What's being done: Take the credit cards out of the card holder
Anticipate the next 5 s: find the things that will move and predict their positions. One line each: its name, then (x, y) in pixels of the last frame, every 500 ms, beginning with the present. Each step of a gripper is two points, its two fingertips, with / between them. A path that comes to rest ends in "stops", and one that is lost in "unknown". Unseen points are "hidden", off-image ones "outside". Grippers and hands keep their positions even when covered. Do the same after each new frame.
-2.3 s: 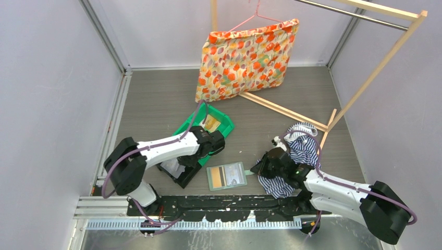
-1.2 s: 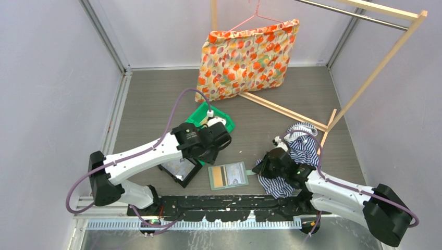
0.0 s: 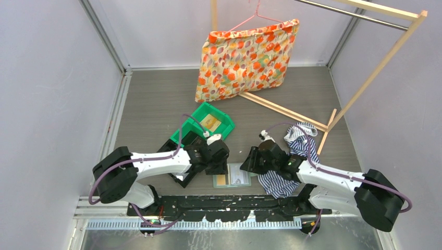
pale green card holder: (231, 175) (228, 175) (225, 176) (220, 177) (220, 177) (220, 177) (223, 178) (231, 180) (237, 181) (241, 182) (242, 182)
black credit card: hidden hidden hidden (212, 176) (212, 176) (213, 176) (217, 176) (224, 178) (230, 178) (234, 179) (235, 180)
robot's left gripper: (220, 172)/(227, 172) (221, 174)/(228, 174) (213, 165)/(221, 164) (184, 158)/(193, 156) (202, 169)/(211, 168) (204, 175)/(211, 174) (210, 175)/(217, 174) (218, 176)/(218, 176) (224, 178)/(224, 178) (228, 179)/(228, 179) (227, 182)/(227, 182)
robot's right gripper: (241, 168)/(247, 169) (234, 170)/(240, 171) (228, 171)/(232, 172) (205, 171)/(210, 172) (222, 174)/(227, 175) (229, 174)/(231, 174) (229, 172)/(231, 173) (228, 172)/(231, 173) (234, 173)/(236, 175) (240, 171)/(243, 173) (241, 176)/(244, 178)

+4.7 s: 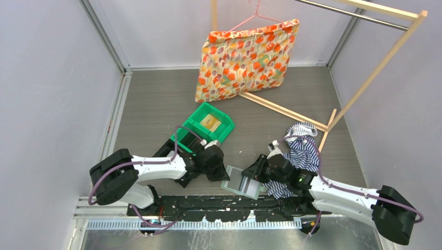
pale green card holder: (242, 182) (242, 182) (242, 183) (242, 178) (239, 171) (234, 169) stops
black credit card: (235, 180) (235, 180) (236, 180) (236, 176) (232, 170) (228, 169) stops
robot's left gripper: (228, 179)/(228, 179) (227, 182)/(227, 182) (227, 183)/(227, 183) (224, 186)/(224, 186) (211, 187)/(211, 186) (213, 175)/(214, 175) (218, 170)/(219, 169) (222, 171)/(222, 171) stops
robot's right gripper: (242, 172)/(245, 174) (240, 177)/(242, 178) (242, 177)/(242, 177) (244, 176)/(244, 177) (233, 164)/(233, 164) (237, 165)/(240, 166) (234, 165)/(236, 167) stops

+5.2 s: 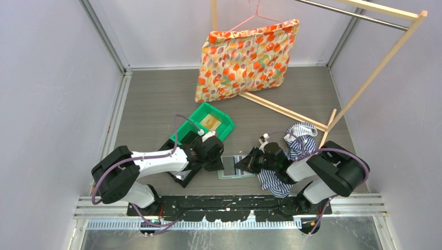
black credit card: (229, 166) (229, 166) (230, 166) (231, 166) (231, 166) (231, 166) (232, 166) (233, 164) (235, 164) (238, 164) (239, 165)
robot's right gripper: (235, 165)/(235, 165) (236, 166)/(236, 166) (239, 167)/(241, 168) (236, 166)/(238, 167) (235, 165)/(237, 166) (235, 164)/(236, 166) (237, 165)/(237, 165) (239, 164)/(240, 164) (240, 164)/(241, 164) (244, 163)/(245, 163) (245, 165)/(245, 165)

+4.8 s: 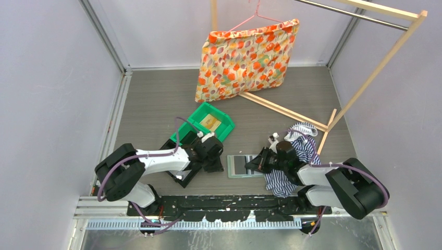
pale green card holder: (246, 166) (243, 165) (243, 165) (244, 165) (245, 165) (239, 167) (237, 167) stops
black credit card: (240, 165) (238, 164) (238, 164) (238, 164) (239, 164) (238, 165) (238, 166) (240, 167) (243, 167) (242, 161) (239, 154)
robot's left gripper: (222, 169)/(222, 169) (220, 168)/(226, 167) (222, 165)/(230, 164) (225, 166)/(229, 165) (228, 165)/(228, 165) (223, 166)/(223, 166) (218, 168)/(218, 168) (216, 168)/(216, 168) (212, 165)/(218, 165) (212, 160)/(221, 159) (223, 162)/(231, 160)
robot's right gripper: (246, 165)/(246, 165) (243, 165)/(243, 165) (243, 165)/(243, 165) (244, 164)/(244, 165) (244, 165)/(244, 165) (244, 164)/(245, 165) (244, 165)/(244, 165) (247, 165)/(247, 165) (249, 167)/(249, 167) (247, 158)/(247, 158) (244, 152)/(244, 152)

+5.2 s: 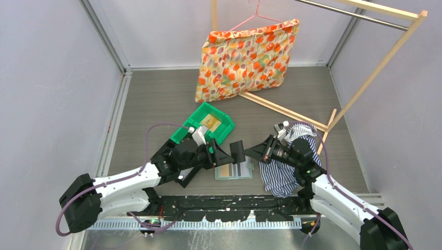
black credit card: (238, 152) (237, 152) (232, 149) (222, 144) hidden hidden hidden hidden hidden hidden hidden
robot's left gripper: (225, 162)/(233, 159) (235, 155)/(240, 152) (235, 153)/(235, 153) (216, 138)/(216, 138) (198, 140)/(198, 140) (196, 145)/(196, 146) (194, 139)/(198, 142) (210, 147)/(214, 148) (213, 165)/(216, 165) (215, 168)/(218, 168) (216, 168)/(219, 168)
robot's right gripper: (244, 151)/(244, 151) (243, 151)/(243, 152) (243, 153)/(243, 153) (248, 146)/(257, 151) (254, 151)/(265, 156) (254, 152)/(265, 158) (253, 153)/(265, 159) (247, 151)/(258, 156) (235, 160)/(238, 162) (232, 162)/(235, 164) (230, 165)/(232, 166)

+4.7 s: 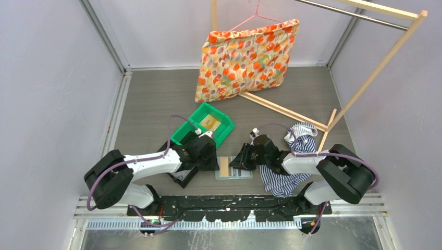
robot's left gripper: (216, 168)/(219, 168) (217, 168)/(219, 168) (220, 166)/(223, 166) (222, 168)/(225, 168) (224, 168)/(227, 168) (245, 163)/(247, 164) (245, 164)/(248, 164) (226, 164)/(229, 163) (215, 169)/(218, 168) (217, 167)/(220, 167) (219, 168)/(222, 168)
robot's right gripper: (230, 164)/(233, 166) (229, 163)/(231, 164) (238, 161)/(240, 162) (251, 166)/(253, 167) (250, 165)/(253, 166) (249, 165)/(251, 166) (254, 163)/(256, 164) (241, 162)/(244, 163) (231, 163)/(235, 164) stops

